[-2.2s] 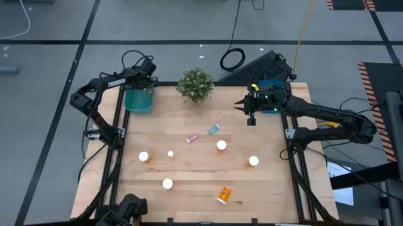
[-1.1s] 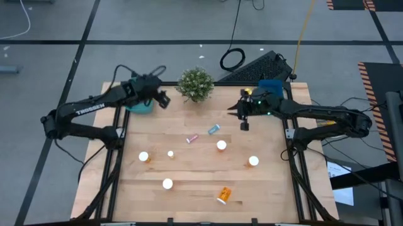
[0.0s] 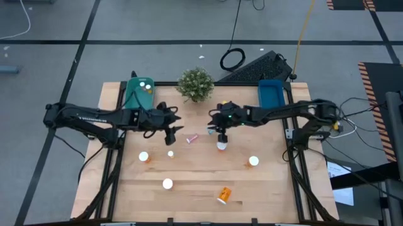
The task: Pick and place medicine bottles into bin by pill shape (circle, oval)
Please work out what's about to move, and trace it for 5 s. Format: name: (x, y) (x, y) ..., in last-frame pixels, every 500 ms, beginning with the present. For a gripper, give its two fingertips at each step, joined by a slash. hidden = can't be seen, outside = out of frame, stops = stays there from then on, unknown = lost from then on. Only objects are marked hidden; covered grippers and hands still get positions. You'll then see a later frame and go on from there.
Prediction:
small pink medicine bottle: (192, 138) (192, 138) (192, 139) (192, 140) (193, 136) (196, 129) (200, 121) stops
robot's left gripper: (181, 119)/(183, 127) (176, 129)/(178, 137) (176, 128)/(179, 135) (179, 126)/(181, 133) (179, 123)/(181, 131) (179, 123)/(182, 131) (191, 119)/(195, 129) (195, 114)/(200, 123) (197, 116)/(200, 122) stops
robot's right gripper: (207, 128)/(207, 125) (196, 142)/(194, 134) (195, 142)/(194, 135) (195, 140)/(194, 137) (194, 138)/(193, 134) (199, 131)/(198, 127) (202, 122)/(202, 117) stops

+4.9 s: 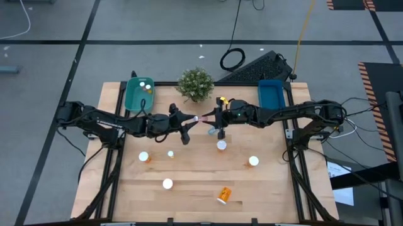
small pink medicine bottle: (201, 119) (198, 119) (182, 112) (158, 96) (146, 88) (143, 89) (142, 92) (142, 95) (142, 96) (142, 96) hidden
robot's left gripper: (196, 117)/(198, 122) (195, 118)/(197, 123) (177, 110)/(179, 115) (152, 94)/(156, 96) (139, 92)/(144, 93) (138, 91)/(143, 92) (139, 94)/(144, 94) (138, 94)/(143, 94) (137, 95)/(143, 95) (135, 92)/(143, 93) (148, 89)/(155, 92)
robot's right gripper: (203, 120)/(203, 115) (205, 122)/(204, 115) (207, 124)/(207, 110) (210, 120)/(210, 107) (215, 115)/(215, 102) (217, 113)/(217, 100) (217, 114)/(218, 100) (221, 115)/(221, 102) (227, 115)/(228, 101) stops

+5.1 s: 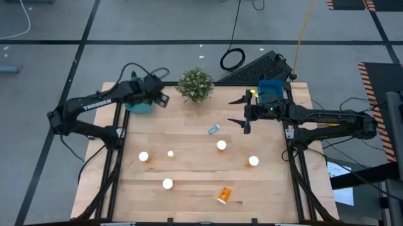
robot's left gripper: (153, 91)/(160, 95) (167, 105)/(173, 111) (178, 110)/(183, 117) (180, 109)/(184, 117) (180, 110)/(184, 117) (180, 109)/(184, 117) (195, 109)/(198, 117) (207, 117)/(210, 127) (207, 118)/(210, 126) stops
robot's right gripper: (228, 118)/(229, 104) (225, 125)/(226, 111) (222, 129)/(222, 117) (219, 129)/(217, 120) (217, 131)/(215, 123) (217, 129)/(215, 125) (217, 123)/(216, 119) stops

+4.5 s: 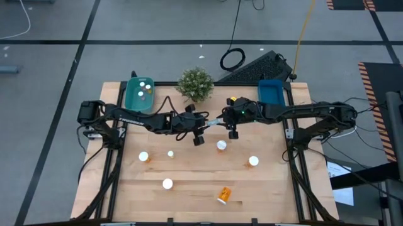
small light blue medicine bottle: (213, 122) (213, 122) (212, 121) (205, 117) (206, 112) (212, 112) (219, 114) (222, 114) (222, 115) (221, 115) (217, 116)
robot's left gripper: (208, 120)/(209, 125) (208, 120)/(209, 125) (208, 119)/(209, 123) (200, 116)/(201, 120) (202, 111)/(203, 116) (208, 112)/(209, 117) (219, 115)/(219, 120) (218, 114)/(219, 119) (218, 114)/(219, 119) (219, 112)/(221, 122) (204, 108)/(206, 120)
robot's right gripper: (217, 123)/(217, 118) (217, 123)/(217, 118) (218, 124)/(218, 114) (215, 126)/(215, 113) (212, 124)/(212, 112) (215, 121)/(214, 110) (216, 120)/(216, 110) (218, 120)/(217, 110) (218, 118)/(218, 113) stops

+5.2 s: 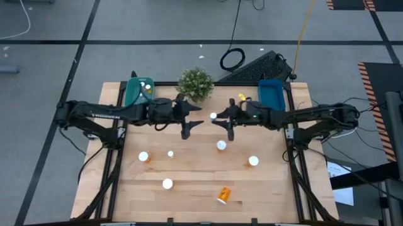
small light blue medicine bottle: (213, 117) (202, 123) (199, 126) (200, 127) (200, 127) (200, 127) (200, 126) (200, 126) (190, 125) (176, 120) (159, 109)
robot's left gripper: (201, 109)/(204, 121) (196, 116)/(197, 128) (194, 118)/(195, 129) (197, 119)/(198, 130) (198, 119)/(200, 130) (198, 120)/(199, 128) (199, 123)/(199, 127) (198, 123)/(199, 128) (192, 124)/(193, 129) (172, 116)/(173, 121) (156, 106)/(159, 110)
robot's right gripper: (211, 121)/(212, 117) (203, 126)/(203, 123) (200, 130)/(200, 126) (199, 130)/(200, 126) (200, 130)/(200, 127) (200, 130)/(200, 126) (200, 129)/(200, 126) (200, 130)/(200, 125) (211, 127)/(212, 117) (226, 126)/(225, 115) (228, 125)/(228, 114)

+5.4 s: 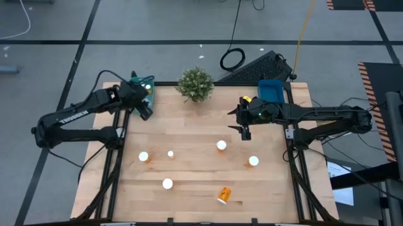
robot's left gripper: (144, 98)/(148, 102) (142, 91)/(146, 94) (146, 91)/(149, 94) (144, 90)/(147, 93) (145, 90)/(149, 93) stops

